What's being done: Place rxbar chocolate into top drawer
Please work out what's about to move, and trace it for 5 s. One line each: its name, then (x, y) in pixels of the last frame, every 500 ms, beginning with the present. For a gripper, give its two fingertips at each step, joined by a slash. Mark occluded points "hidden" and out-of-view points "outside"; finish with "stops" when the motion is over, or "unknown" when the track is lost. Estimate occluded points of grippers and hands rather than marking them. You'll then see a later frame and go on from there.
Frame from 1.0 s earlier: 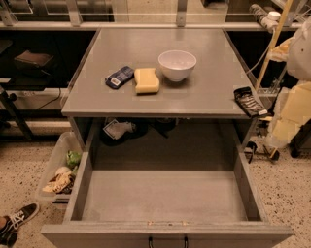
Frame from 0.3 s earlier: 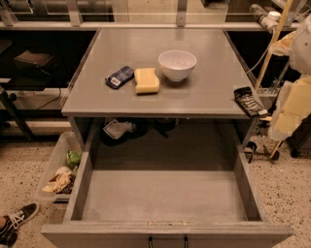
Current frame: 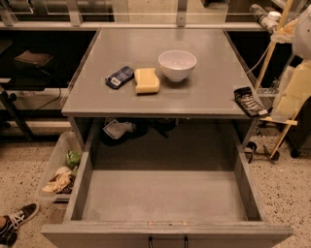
black chocolate rxbar: (251, 103) (251, 103) (251, 103) (251, 103) (251, 103) (251, 103) (250, 103) (249, 103) (249, 102) (246, 105) (243, 108)
robot gripper: (272, 37)/(276, 120) (278, 34)/(283, 107) (279, 54)/(287, 118) (264, 71)/(277, 128) (251, 76)/(266, 129) (251, 88)/(265, 137) (249, 91)/(260, 139) (248, 91)/(255, 134) (248, 92)/(250, 120) (248, 98)/(249, 119) (249, 104)/(248, 118)

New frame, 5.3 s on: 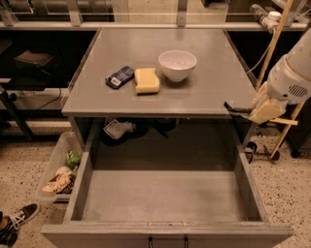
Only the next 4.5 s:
black chocolate rxbar: (242, 110) (231, 132) (221, 154) (220, 153) (218, 153) (211, 169) (208, 170) (208, 170) (208, 175) (208, 181)
robot gripper: (249, 108)/(248, 118) (239, 129)/(239, 140) (228, 150)/(229, 163) (224, 149)/(225, 160) (222, 150)/(224, 160) (214, 166)/(209, 176) (211, 167)/(203, 177) (211, 167)/(203, 177) (211, 164)/(207, 182) (212, 161)/(210, 186)

